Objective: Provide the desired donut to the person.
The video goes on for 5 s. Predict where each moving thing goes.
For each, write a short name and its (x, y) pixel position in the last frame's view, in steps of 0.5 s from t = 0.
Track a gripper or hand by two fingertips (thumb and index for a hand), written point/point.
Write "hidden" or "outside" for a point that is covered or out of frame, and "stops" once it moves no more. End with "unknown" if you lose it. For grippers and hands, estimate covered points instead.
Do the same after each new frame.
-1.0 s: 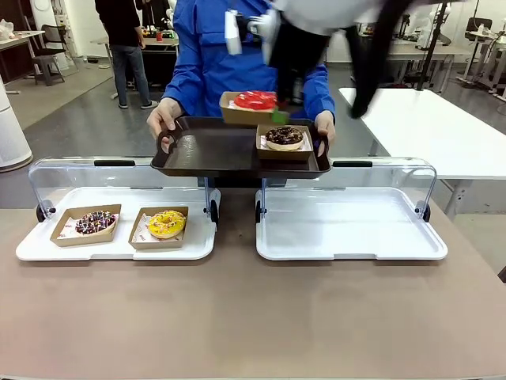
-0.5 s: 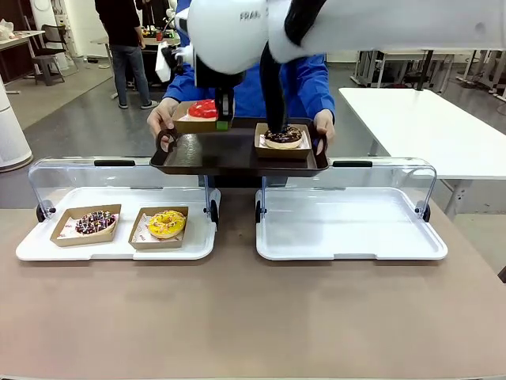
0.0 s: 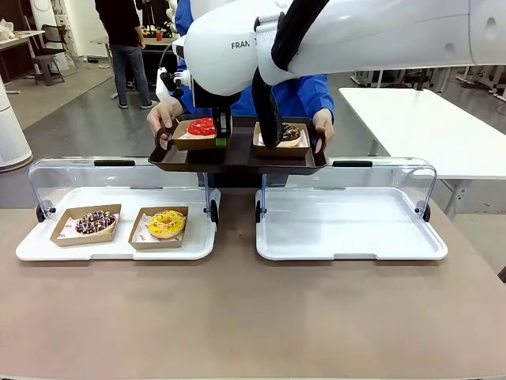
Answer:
red glazed donut in cardboard box: (202, 133) (207, 142) (207, 141) (208, 139) (209, 136) (217, 129) (281, 123) (370, 125) (416, 137) (436, 145) (446, 144)
chocolate donut in cardboard box: (281, 139) (281, 139) (280, 139) (279, 138) (278, 135) (285, 126) (327, 113) (378, 110) (399, 119) (407, 127) (413, 130)
dark brown serving tray: (237, 145) (237, 145) (237, 144) (237, 142) (236, 139) (245, 131) (303, 124) (375, 123) (410, 133) (425, 142) (432, 142)
human hand on the left: (170, 127)/(164, 139) (170, 127)/(164, 139) (170, 128)/(165, 139) (171, 125)/(166, 137) (170, 121)/(167, 133) (174, 115)/(174, 129) (241, 121)/(246, 132) (351, 136)/(351, 142) (410, 146)/(405, 152) (434, 153)/(429, 159) (431, 150)/(426, 160)
human hand on the right: (319, 130)/(317, 148) (318, 130)/(316, 149) (318, 130)/(316, 149) (316, 129)/(314, 147) (314, 126)/(312, 144) (315, 117)/(315, 134) (346, 103)/(350, 111) (376, 97)/(385, 100) (385, 105)/(396, 108) (387, 113)/(398, 116) outside
robot's right gripper: (221, 142)/(221, 142) (224, 136)/(226, 158) (221, 126)/(222, 151) (220, 129)/(222, 153) (221, 130)/(223, 154) (221, 130)/(223, 154) (221, 130)/(223, 154) (261, 107)/(254, 126) (364, 117)/(354, 138) (398, 133)/(390, 156) (409, 131)/(397, 154)

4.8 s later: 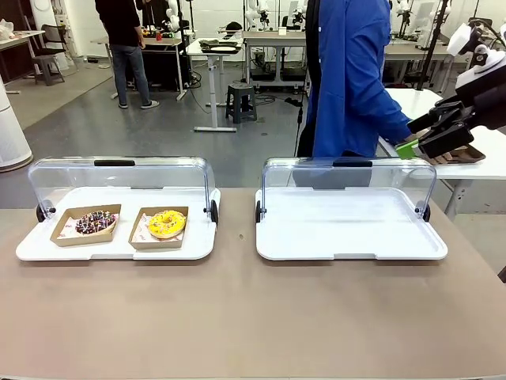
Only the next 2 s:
human hand on the left: (451, 156)/(445, 162) (408, 145)/(403, 156) (390, 147)/(388, 154) (394, 143)/(390, 149) (413, 135)/(410, 142)

